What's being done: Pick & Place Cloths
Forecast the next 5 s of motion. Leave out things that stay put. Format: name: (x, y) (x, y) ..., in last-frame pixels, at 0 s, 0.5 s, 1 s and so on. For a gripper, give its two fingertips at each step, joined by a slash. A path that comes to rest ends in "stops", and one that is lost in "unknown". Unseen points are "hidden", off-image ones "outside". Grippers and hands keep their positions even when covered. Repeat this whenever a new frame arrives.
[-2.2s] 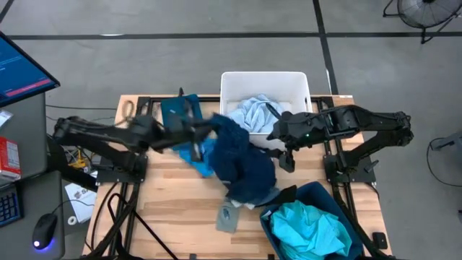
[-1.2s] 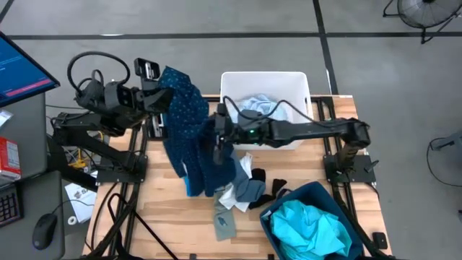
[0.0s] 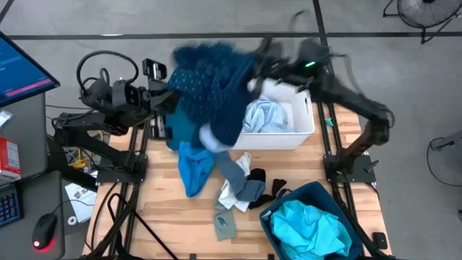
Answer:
navy polka-dot shirt: (213, 88) (263, 68) (264, 105) (265, 111) stops
slate blue sock: (240, 178) (240, 178) (240, 178) (240, 178) (240, 178) (240, 178) (240, 178) (240, 178) (240, 179) (241, 180) (212, 141)
robot's left gripper: (184, 84)/(184, 84) (232, 59)/(232, 59) (250, 86)/(250, 86) (242, 94)/(242, 96) (240, 107)/(244, 119) (210, 125)/(209, 143) (223, 152)/(222, 168) (242, 168)/(240, 184) (241, 175)/(241, 186) (241, 178)/(241, 178) (220, 131)/(220, 131)
robot's right gripper: (229, 58)/(229, 58) (269, 40)/(269, 40) (265, 85)/(265, 85) (265, 95)/(267, 92) (267, 105)/(274, 92) (276, 110)/(283, 97) (276, 130)/(281, 116) (273, 138)/(277, 123) (273, 138)/(278, 123) (273, 141)/(277, 126) (273, 145)/(277, 129)

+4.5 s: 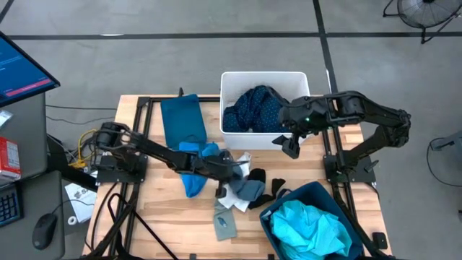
slate blue sock: (241, 180) (212, 141) (193, 120) (187, 123) (186, 127) stops
robot's left gripper: (241, 178)/(241, 178) (220, 131)/(220, 131) (183, 95)/(183, 95) (180, 107)/(180, 107) (183, 122)/(184, 122) (189, 124)/(195, 132) (202, 143)/(203, 157) (212, 162)/(214, 177) (226, 170)/(228, 184) (228, 172)/(231, 185) (229, 177)/(231, 185)

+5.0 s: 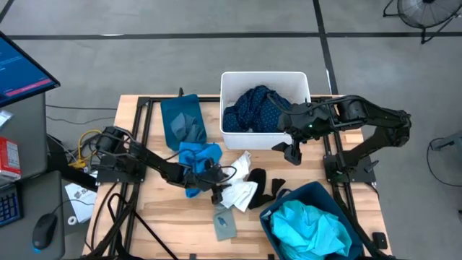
white cloth: (238, 183) (233, 166) (228, 149) (219, 140) (215, 136) (239, 147) (282, 183) (312, 210) (315, 218) (310, 215) (313, 212)
robot's left gripper: (229, 177)/(231, 185) (232, 173)/(232, 173) (220, 145)/(220, 145) (221, 142)/(221, 142) (221, 142)/(221, 142) (222, 140)/(222, 146) (234, 153)/(234, 163) (250, 163)/(249, 173) (255, 173)/(253, 182) (256, 172)/(253, 185) (257, 175)/(255, 187)
robot's right gripper: (272, 148)/(275, 131) (272, 148)/(275, 131) (251, 152)/(251, 132) (219, 155)/(220, 137) (212, 145)/(212, 143) (245, 129)/(245, 128) (293, 174)/(293, 174) (316, 218)/(317, 217) (318, 222)/(320, 221) (312, 227)/(325, 216) (311, 228)/(325, 216)

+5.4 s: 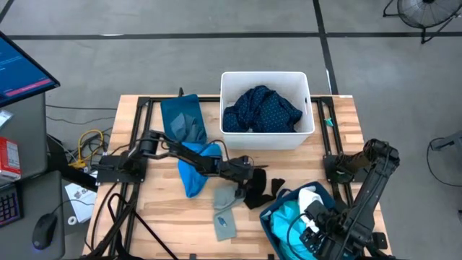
black sock: (261, 188) (258, 187) (243, 159) (203, 114) (173, 68) (188, 97) (193, 105) (192, 113) (190, 118) stops
robot's left gripper: (256, 178)/(255, 188) (254, 180)/(254, 180) (246, 145)/(246, 145) (192, 90)/(192, 90) (175, 68)/(175, 68) (193, 95)/(193, 95) (195, 95)/(195, 95) (188, 100)/(188, 100) (178, 115)/(178, 115) (182, 122)/(184, 123) (178, 111)/(187, 115)
robot's right gripper: (309, 230)/(323, 219) (305, 227)/(319, 216) (301, 224)/(314, 213) (299, 223)/(313, 212) (296, 220)/(310, 210) (295, 219)/(309, 209) stops

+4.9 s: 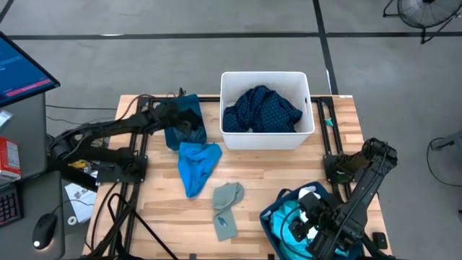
gray-green sock: (227, 209) (227, 209) (227, 209) (227, 209) (227, 209) (228, 205) (226, 195) (206, 160) (186, 126) (177, 112) (178, 117)
robot's left gripper: (179, 115)/(186, 119) (186, 108)/(192, 114) (205, 162)/(203, 173) (218, 181)/(217, 192) (224, 183)/(224, 193) (223, 189)/(222, 191) (225, 177)/(225, 177) (194, 134)/(194, 134) (171, 105)/(171, 105) (164, 97)/(164, 97) (171, 101)/(171, 101)
robot's right gripper: (294, 217)/(308, 206) (294, 217)/(308, 206) (294, 217)/(308, 206) (294, 219)/(307, 207) (294, 219)/(307, 207) (296, 221)/(308, 208) (296, 220)/(308, 208) (291, 216)/(304, 205) (287, 211)/(300, 200) (279, 205)/(292, 194) (278, 204)/(291, 193)

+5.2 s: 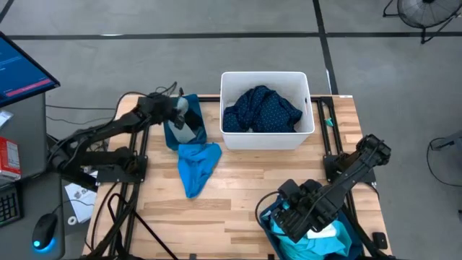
bright blue cloth: (198, 166) (198, 166) (198, 166) (198, 166) (198, 166) (198, 167) (198, 166) (205, 157) (212, 148) stops
robot's left gripper: (180, 110)/(180, 110) (184, 118)/(184, 118) (185, 116)/(191, 120) (187, 115)/(191, 122) (199, 153)/(198, 165) (197, 155)/(199, 167) (199, 161)/(199, 162) (204, 157)/(204, 157) (204, 144)/(204, 144) (206, 139)/(206, 139) (211, 140)/(211, 140)
robot's right gripper: (278, 204)/(291, 193) (278, 204)/(291, 193) (277, 205)/(290, 194) (276, 206)/(289, 194) (276, 205)/(288, 193) (273, 207)/(286, 196) (273, 208)/(286, 196) (272, 195)/(281, 179) (235, 156)/(242, 138) (216, 149)/(220, 130) (212, 148)/(217, 132)

